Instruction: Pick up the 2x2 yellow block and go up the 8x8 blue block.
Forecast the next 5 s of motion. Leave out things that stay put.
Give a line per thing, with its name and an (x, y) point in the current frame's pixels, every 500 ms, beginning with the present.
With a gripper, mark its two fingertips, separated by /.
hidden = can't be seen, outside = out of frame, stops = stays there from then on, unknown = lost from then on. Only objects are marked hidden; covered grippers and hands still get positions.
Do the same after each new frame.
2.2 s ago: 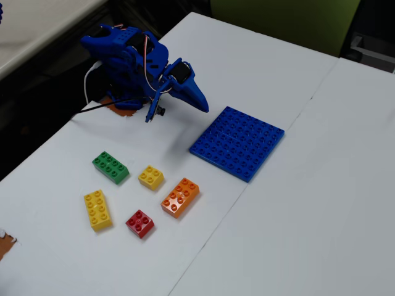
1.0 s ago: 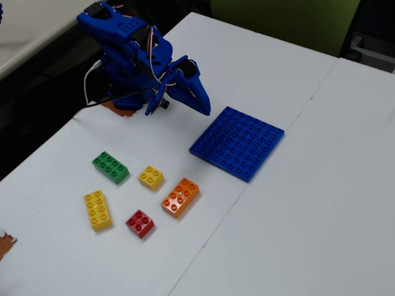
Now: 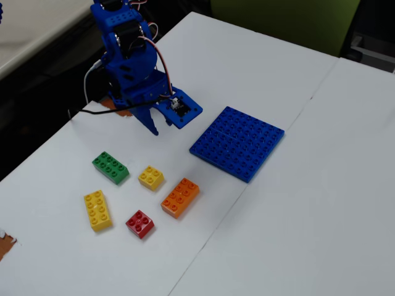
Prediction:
yellow 2x2 block: (151, 178) (151, 178) (151, 178) (151, 179) (150, 181) (150, 177) (167, 157) (204, 127) (232, 107) stops
blue robot gripper: (157, 135)/(170, 125) (143, 174)/(160, 156) (143, 181)/(160, 164) (142, 185)/(158, 169) (142, 189)/(156, 173) (143, 186)/(156, 170) (160, 166)/(173, 151) (196, 136)/(209, 121) (224, 116)/(235, 102) stops

